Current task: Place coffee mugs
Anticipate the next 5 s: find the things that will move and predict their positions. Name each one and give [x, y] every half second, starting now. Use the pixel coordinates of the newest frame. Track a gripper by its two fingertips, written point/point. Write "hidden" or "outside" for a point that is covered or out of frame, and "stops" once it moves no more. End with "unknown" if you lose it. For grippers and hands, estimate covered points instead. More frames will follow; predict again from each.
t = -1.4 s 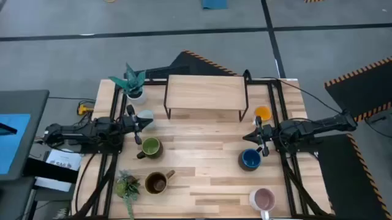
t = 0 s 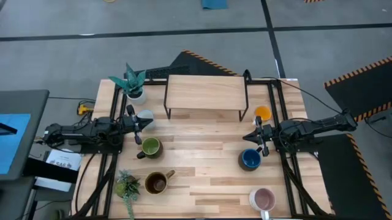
robot's right gripper: [243, 139]/[243, 138] [243, 139]/[243, 138] [243, 139]/[243, 138] [243, 139]/[243, 138] [243, 139]/[243, 138] [243, 139]/[243, 138] [243, 139]/[243, 138] [243, 139]/[243, 138] [243, 139]/[243, 138] [253, 119]/[253, 118] [254, 113]/[259, 108]

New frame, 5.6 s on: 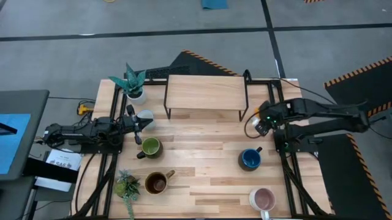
white mug with orange interior: [262, 116] hidden hidden hidden hidden hidden hidden hidden hidden hidden [235, 82]
robot's right gripper: [259, 124]/[264, 119] [259, 125]/[262, 117] [263, 122]/[265, 114] [262, 124]/[264, 116] [262, 123]/[263, 117] [261, 123]/[262, 118] [262, 124]/[263, 119] [267, 120]/[267, 119] [264, 85]/[265, 84] [241, 84]/[241, 83] [238, 92]/[239, 91]

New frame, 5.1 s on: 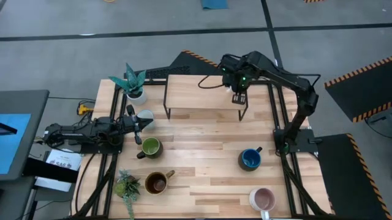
robot's right gripper: [239, 92]/[239, 91] [240, 89]/[240, 88] [239, 92]/[239, 90] [236, 90]/[237, 88] [236, 89]/[237, 86] [238, 88]/[239, 82] [238, 88]/[239, 82] [236, 89]/[237, 82] [241, 121]/[240, 114] [244, 142]/[243, 136] [235, 140]/[234, 133]

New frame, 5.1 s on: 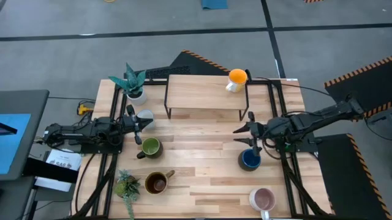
pale blue patterned mug: [145, 120] [145, 120] [145, 120] [145, 120] hidden hidden hidden [159, 103] hidden [176, 75] [176, 74]
robot's left gripper: [153, 120]/[153, 120] [149, 117]/[149, 117] [153, 118]/[153, 120] [156, 116]/[159, 122] [149, 118]/[153, 123] [150, 121]/[152, 124] [153, 120]/[153, 120] [170, 102]/[170, 102] [184, 78]/[184, 78] [183, 76]/[183, 76] [183, 79]/[183, 80]

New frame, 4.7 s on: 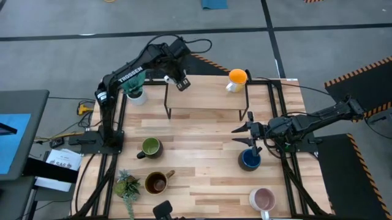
robot's left gripper: [183, 79]/[183, 79] [183, 79]/[183, 79] [180, 80]/[180, 80] [181, 80]/[181, 80] [181, 79]/[182, 83] [181, 77]/[182, 81] [175, 78]/[176, 82] [185, 102]/[186, 106] [184, 126]/[184, 131] [180, 129]/[179, 134] [180, 128]/[179, 133]
robot's right gripper: [232, 139]/[232, 132] [232, 139]/[232, 132] [232, 140]/[232, 133] [232, 140]/[232, 133] [232, 140]/[232, 133] [232, 140]/[232, 133] [232, 139]/[232, 133] [228, 141]/[228, 134] [229, 138]/[229, 131] [233, 139]/[233, 133] [249, 158]/[250, 152]

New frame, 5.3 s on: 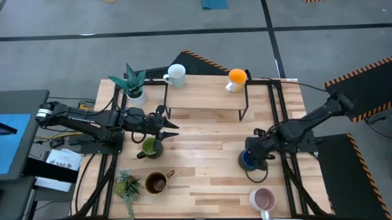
dark mug with blue interior: [250, 159] [249, 160] [249, 160] [244, 159] [216, 132] [199, 94] [201, 82] [203, 81] [203, 80] stops
robot's right gripper: [250, 158]/[250, 151] [249, 156]/[249, 150] [248, 154]/[248, 148] [247, 153]/[247, 152] [211, 121]/[211, 120] [205, 82]/[206, 81] [208, 73]/[208, 72] [208, 73]/[208, 72] [208, 72]/[210, 69] stops

